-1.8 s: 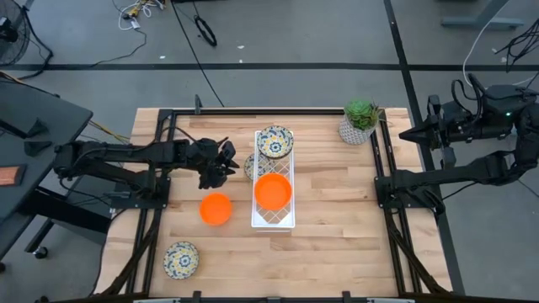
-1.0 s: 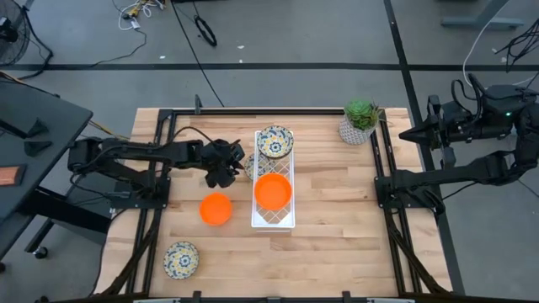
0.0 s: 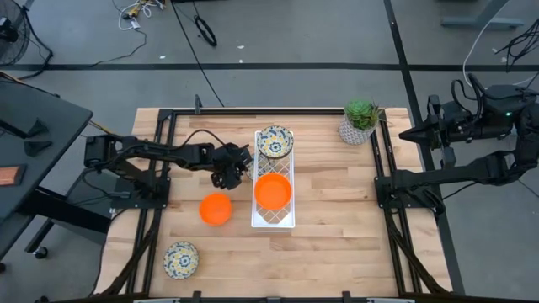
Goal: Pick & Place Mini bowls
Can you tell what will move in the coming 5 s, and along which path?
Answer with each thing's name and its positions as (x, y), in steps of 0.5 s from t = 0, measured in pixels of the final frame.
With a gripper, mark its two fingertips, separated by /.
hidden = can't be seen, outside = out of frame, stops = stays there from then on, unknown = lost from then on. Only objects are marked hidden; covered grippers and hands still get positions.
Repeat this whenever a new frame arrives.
blue and yellow patterned bowl: (259, 167) (259, 167) (259, 167) (259, 167) (255, 166) (246, 162) (237, 156) (232, 153) (234, 146) (239, 135) (251, 134)
robot's left gripper: (249, 170)/(244, 173) (250, 170)/(245, 173) (249, 168)/(245, 171) (247, 170)/(247, 171) (245, 172)/(245, 172) (234, 171)/(234, 171) (226, 166)/(226, 166) (219, 164)/(219, 164) (223, 164)/(223, 164) (228, 146)/(227, 146) (237, 143)/(237, 144)

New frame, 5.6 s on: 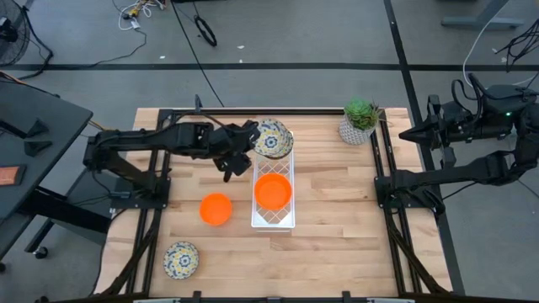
robot's left gripper: (254, 146)/(254, 146) (260, 147)/(260, 147) (262, 148)/(262, 148) (261, 148)/(261, 148) (261, 147)/(261, 148) (263, 147)/(260, 149) (261, 145)/(258, 148) (261, 148)/(261, 150) stops

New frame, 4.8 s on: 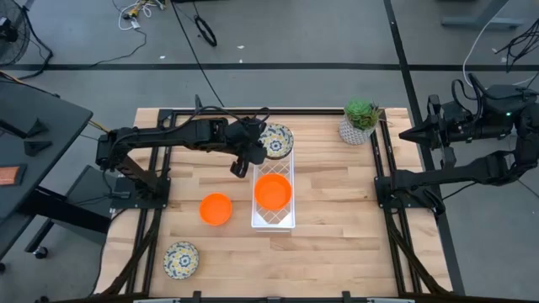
robot's left gripper: (265, 151)/(265, 151) (261, 149)/(261, 149) (245, 165)/(245, 166) (231, 186)/(231, 186) (228, 197)/(228, 198) (223, 206)/(223, 208) (208, 207)/(208, 209) (198, 206)/(199, 208) (201, 201)/(202, 203) (200, 195)/(206, 201) (203, 197)/(209, 204)

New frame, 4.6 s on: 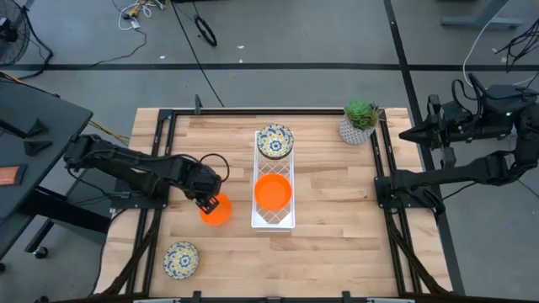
orange bowl: (216, 209) (216, 209) (216, 209) (216, 209) (216, 209) (215, 209) (215, 209) (213, 211) (210, 210) (211, 205) (223, 197)
robot's left gripper: (201, 195)/(207, 201) (201, 197)/(207, 204) (202, 200)/(208, 206) (202, 199)/(208, 205) (202, 199)/(208, 205) (202, 198)/(208, 204) (204, 200)/(206, 202) (206, 200)/(206, 200) (201, 201)/(201, 202) (204, 195)/(204, 195) (212, 187)/(212, 187)

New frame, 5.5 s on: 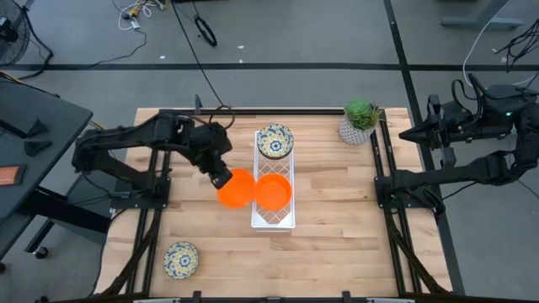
orange bowl: (236, 188) (258, 187) (271, 188) stops
robot's left gripper: (228, 177)/(228, 177) (251, 175)/(251, 175) (264, 175)/(264, 175) (266, 176)/(266, 177) (265, 177)/(265, 177) (262, 176)/(262, 176) (262, 175)/(263, 178) (256, 182)/(257, 185) (228, 200)/(228, 204) (215, 220)/(211, 225) (206, 233)/(201, 236)

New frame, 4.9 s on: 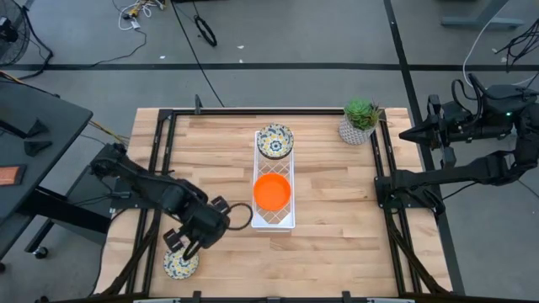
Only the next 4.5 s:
robot's left gripper: (208, 232)/(204, 235) (202, 240)/(197, 243) (202, 241)/(190, 247) (198, 241)/(185, 249) (197, 243)/(183, 249) (197, 242)/(185, 251) (198, 240)/(188, 252) (193, 244)/(188, 252) (191, 247)/(190, 249) (190, 249)/(189, 250)

